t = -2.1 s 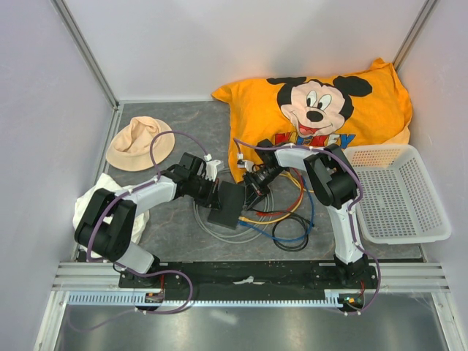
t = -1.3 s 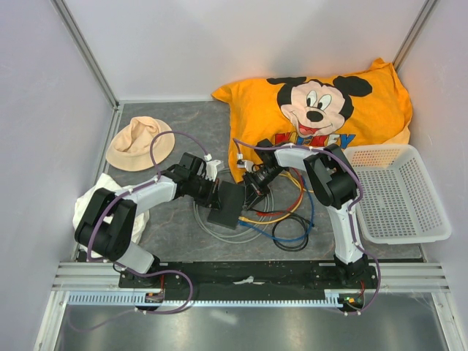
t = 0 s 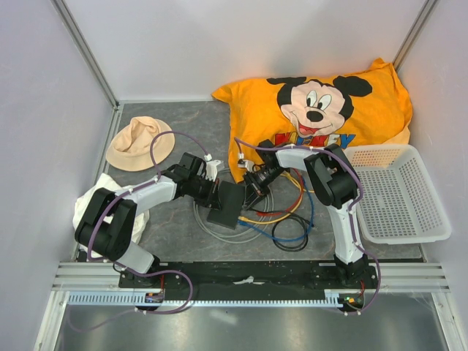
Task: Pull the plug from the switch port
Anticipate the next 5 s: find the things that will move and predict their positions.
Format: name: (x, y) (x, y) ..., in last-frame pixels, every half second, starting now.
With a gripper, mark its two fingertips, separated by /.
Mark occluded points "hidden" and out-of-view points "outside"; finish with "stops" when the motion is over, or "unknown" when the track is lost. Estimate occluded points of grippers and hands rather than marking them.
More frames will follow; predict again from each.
black network switch: (227, 205) (224, 198) (224, 198) (224, 198) (224, 198) (223, 198) (217, 195) stops
black cable: (287, 230) (282, 226) (283, 224) (297, 210) stops
blue cable: (290, 219) (287, 216) (287, 216) (286, 213) (285, 212) stops
robot's left gripper: (221, 208)/(221, 208) (222, 208)/(222, 208) (223, 207)/(223, 207) (223, 207)/(223, 207) (224, 205)/(224, 205) (221, 203)/(221, 203) (214, 201)/(214, 201) (212, 200)/(212, 200) stops
robot's right gripper: (246, 208)/(246, 208) (246, 206)/(246, 206) (250, 197)/(250, 197) (286, 160)/(286, 160) (293, 166)/(302, 163) (258, 191)/(258, 191) (238, 184)/(238, 184) (241, 199)/(245, 196) (234, 208)/(238, 207) (230, 209)/(233, 207) (230, 208)/(232, 207)

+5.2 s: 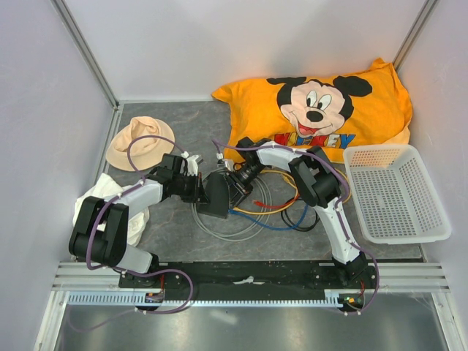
robot's left gripper: (209, 201)/(209, 201) (208, 201)/(208, 201) (208, 201)/(208, 201) (207, 201)/(207, 201) (207, 201)/(207, 201) (208, 201)/(208, 201) (208, 201)/(208, 201) (209, 202)/(209, 202) (206, 200)/(206, 200) (208, 196)/(208, 196) (211, 191)/(211, 191)

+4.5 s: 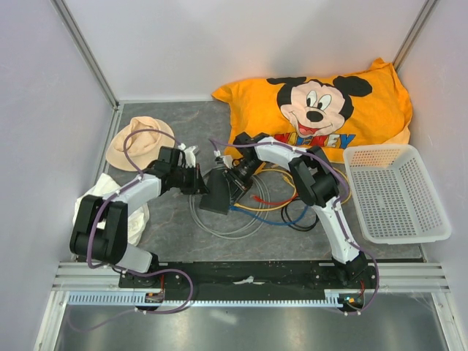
yellow cable: (282, 189) (282, 189) (282, 189) (283, 188) (287, 189) (303, 180) (313, 181) stops
red cable: (286, 185) (286, 185) (286, 185) (287, 184) (290, 185) (298, 180) stops
robot's left gripper: (209, 192)/(209, 192) (210, 192)/(210, 192) (211, 190)/(211, 190) (211, 188)/(211, 188) (212, 189)/(212, 189) (212, 190)/(212, 190) (211, 191)/(211, 191) (211, 198)/(211, 198) (212, 200)/(212, 200) stops
robot's right gripper: (232, 204)/(233, 203) (231, 205)/(232, 205) (234, 204)/(234, 204) (236, 199)/(237, 199) (249, 199)/(250, 199) (279, 149)/(280, 149) (288, 182)/(295, 177) (240, 188)/(247, 183) (235, 202)/(241, 199) stops

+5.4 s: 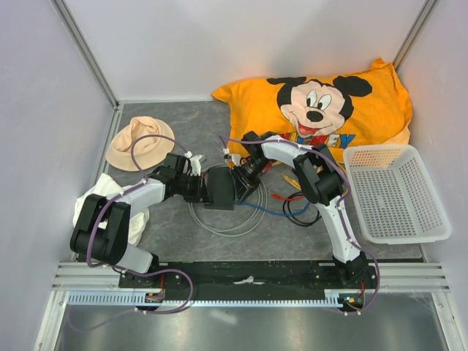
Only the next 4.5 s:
blue cable: (288, 200) (288, 200) (287, 201) (286, 201) (287, 202) (291, 206) (301, 202) (321, 198) stops
robot's left gripper: (212, 201)/(212, 201) (212, 201)/(212, 201) (212, 201)/(212, 201) (213, 200)/(213, 200) (213, 200)/(213, 200) (213, 200)/(213, 200) (214, 200)/(214, 200) (215, 199)/(215, 199) (206, 192)/(220, 194) (190, 162)/(208, 166)
robot's right gripper: (237, 203)/(239, 202) (236, 203)/(239, 202) (235, 203)/(237, 203) (234, 204)/(235, 204) (235, 205)/(236, 205) (245, 213)/(245, 212) (258, 188)/(258, 188) (297, 192)/(297, 191) (273, 172)/(288, 159) (263, 152)/(282, 142)

